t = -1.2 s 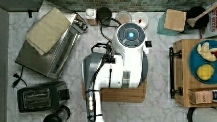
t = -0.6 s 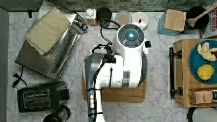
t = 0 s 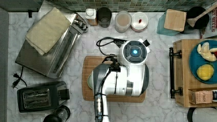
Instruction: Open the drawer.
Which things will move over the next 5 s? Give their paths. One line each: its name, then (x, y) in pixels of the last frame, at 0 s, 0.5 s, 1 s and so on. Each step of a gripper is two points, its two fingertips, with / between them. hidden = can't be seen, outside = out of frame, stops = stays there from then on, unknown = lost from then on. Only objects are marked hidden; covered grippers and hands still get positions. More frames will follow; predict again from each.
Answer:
wooden drawer with black handle: (196, 73) (196, 73) (196, 73) (196, 73) (196, 73) (196, 73) (196, 73) (195, 73) (191, 73) (180, 73) (170, 73)
gripper: (133, 62)/(116, 59) (148, 65)/(132, 65) (168, 64)/(152, 65) (179, 70)/(164, 70) (180, 72)/(165, 71) (179, 65)/(164, 66) (175, 69)/(161, 70) (174, 70)/(160, 70) (170, 71)/(156, 70) (153, 70)/(140, 70) (144, 71)/(131, 71)

